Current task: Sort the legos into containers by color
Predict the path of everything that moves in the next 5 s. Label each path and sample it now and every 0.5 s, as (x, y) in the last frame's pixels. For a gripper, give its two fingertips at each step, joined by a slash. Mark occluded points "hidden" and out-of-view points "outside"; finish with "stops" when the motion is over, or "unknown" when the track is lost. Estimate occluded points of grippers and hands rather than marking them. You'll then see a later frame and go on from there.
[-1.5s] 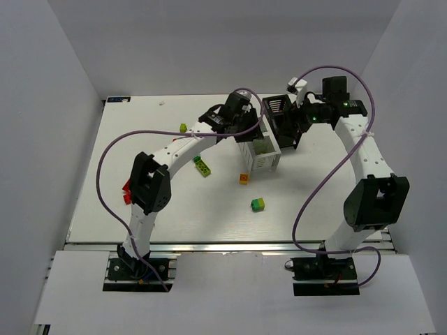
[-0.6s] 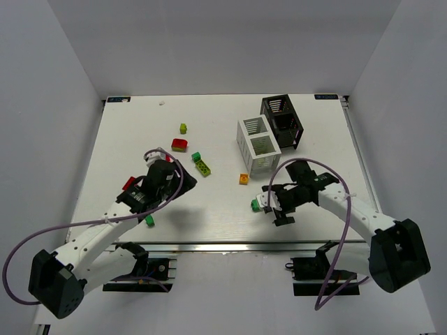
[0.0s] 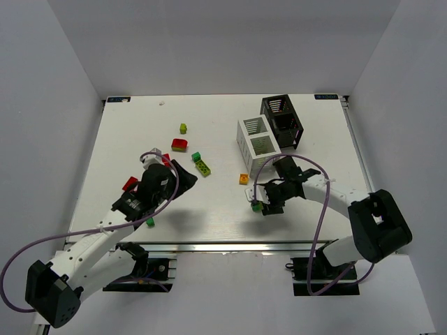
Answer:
small green brick: (255, 205) (251, 200) (246, 195) (243, 190) (241, 187) (229, 178) (221, 173) (224, 167) (237, 149) (253, 131) (257, 128)
small lime brick: (261, 204) (256, 198) (252, 193) (248, 188) (247, 185) (254, 177) (259, 159) (260, 147) hidden (258, 153) (258, 153)
robot's left gripper: (183, 186)/(196, 177) (201, 185)/(211, 178) (229, 193)/(238, 189) (239, 188)/(246, 185) (241, 187)/(245, 185) (226, 177)/(230, 175) (220, 172)/(224, 170) (221, 169)/(226, 168) (237, 147)/(243, 145) (253, 130)/(259, 129) (254, 126)/(261, 124)
robot's right gripper: (263, 213)/(258, 198) (259, 207)/(257, 199) (250, 194)/(249, 185) (245, 193)/(244, 185) (244, 191)/(244, 182) (250, 189)/(251, 180) (260, 150)/(264, 143) (259, 148)/(264, 142) (266, 143)/(273, 135) (290, 128)/(290, 128) (291, 131)/(291, 131)

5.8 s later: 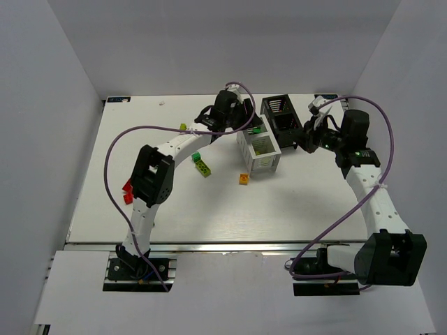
robot's left gripper: (251, 124)/(262, 122) (217, 140)/(232, 137) (186, 174)/(201, 168) (179, 178)/(195, 170) (177, 178)/(192, 170) (164, 183)/(182, 172) (156, 189)/(175, 177) stops
robot's right gripper: (289, 135)/(290, 135) (292, 99)/(293, 98) (291, 110)/(293, 109) (290, 113)/(293, 112) (285, 116)/(292, 112) (272, 161)/(269, 139) (254, 193)/(239, 178) (249, 190)/(235, 180) (248, 185)/(235, 176) (244, 185)/(237, 180) (215, 153)/(214, 143)

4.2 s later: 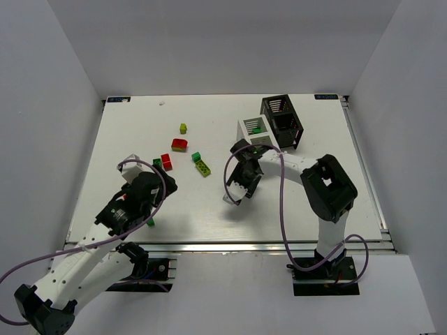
robot's left gripper: (154, 191)/(173, 179) (154, 192)/(172, 180) (157, 191)/(176, 179) (160, 192)/(179, 181) (160, 193)/(179, 181) (160, 192)/(179, 180) (159, 185)/(178, 172) (183, 174)/(201, 162) (189, 174)/(207, 165) (191, 175)/(206, 167) (195, 173)/(202, 169)
robot's right gripper: (247, 183)/(237, 177) (230, 187)/(224, 181) (244, 109)/(250, 103) (278, 99)/(286, 97) (275, 100)/(283, 98) (269, 101)/(287, 96) (273, 111)/(280, 102) (274, 142)/(278, 134) (277, 142)/(283, 133) stops

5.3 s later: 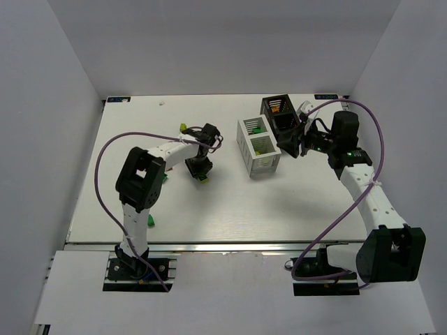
long lime brick: (201, 175) (221, 167) (252, 153) (262, 147) (261, 149) (262, 149) (262, 149) hidden hidden hidden hidden
robot's left gripper: (197, 177)/(204, 173) (218, 166)/(226, 163) (250, 153)/(257, 151) (262, 140)/(270, 139) (261, 140)/(273, 139) (255, 135)/(265, 134) (175, 153)/(192, 144) (155, 182)/(171, 169) (147, 185)/(163, 171) stops
robot's right gripper: (276, 143)/(282, 135) (277, 143)/(283, 135) (278, 143)/(284, 134) (278, 143)/(284, 135) (279, 144)/(285, 136) (278, 147)/(284, 137) (251, 167)/(252, 150) (211, 154)/(217, 140) (198, 152)/(212, 141) (191, 159)/(203, 149) (193, 159)/(199, 154)

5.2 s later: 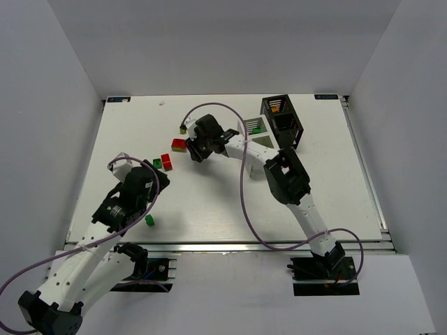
small green brick: hidden hidden (252, 116) (256, 125) (257, 129) (257, 129) (257, 129) (257, 129) (257, 129) (257, 129) hidden
rounded red brick: (180, 144) (180, 144) (180, 144) (180, 144) (180, 144) (180, 144) (180, 144) (183, 145) (192, 148) (201, 150) (211, 158)
curved lime brick: (179, 149) (179, 149) (179, 149) (179, 149) (179, 149) (179, 149) (179, 149) (183, 148) (195, 148) (206, 147) (217, 154)
robot's left gripper: (148, 189)/(164, 175) (158, 186)/(173, 173) (162, 186)/(177, 173) (166, 179)/(182, 165) (166, 167)/(182, 152) (174, 152)/(184, 137) (178, 152)/(185, 139) (177, 151)/(183, 141) (184, 149)/(188, 142) (200, 151)/(204, 147) (222, 167)/(223, 169)
robot's right gripper: (193, 158)/(198, 153) (222, 115)/(227, 108) (247, 119)/(253, 115) (251, 123)/(259, 119) (247, 127)/(258, 116) (255, 133)/(257, 127) (265, 141)/(268, 135) (269, 140)/(271, 135) (268, 143)/(271, 136) (248, 163)/(249, 157) (232, 162)/(232, 160)

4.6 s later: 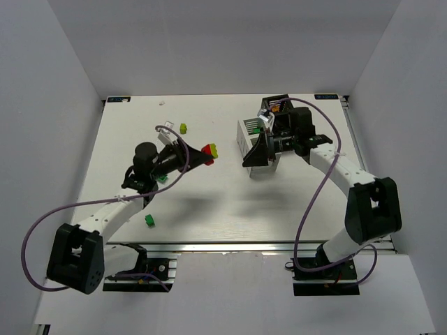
rounded red brick: (207, 155) (212, 159) (217, 163) (219, 166) (219, 167) (220, 169) (221, 167) (224, 168) (227, 170) stops
curved lime brick: (213, 151) (218, 155) (223, 159) (225, 161) (228, 159) (244, 149) (263, 138) (263, 148) hidden hidden hidden
robot's left gripper: (209, 158)/(212, 156) (222, 167)/(223, 170) (222, 167)/(223, 169) (222, 168)/(223, 170) (222, 168)/(223, 170) (222, 172)/(223, 174) (223, 168)/(226, 169) (225, 170)/(228, 172) (229, 172)/(232, 175) (232, 171)/(234, 174) (233, 170)/(235, 173)
robot's right gripper: (242, 164)/(243, 159) (232, 162)/(232, 160) (233, 165)/(230, 159) (225, 165)/(224, 160) (225, 162)/(224, 160) (245, 147)/(246, 145) (262, 141)/(267, 137) (260, 145)/(269, 137) (244, 150)/(246, 136) (235, 160)/(232, 150) (229, 165)/(226, 156)

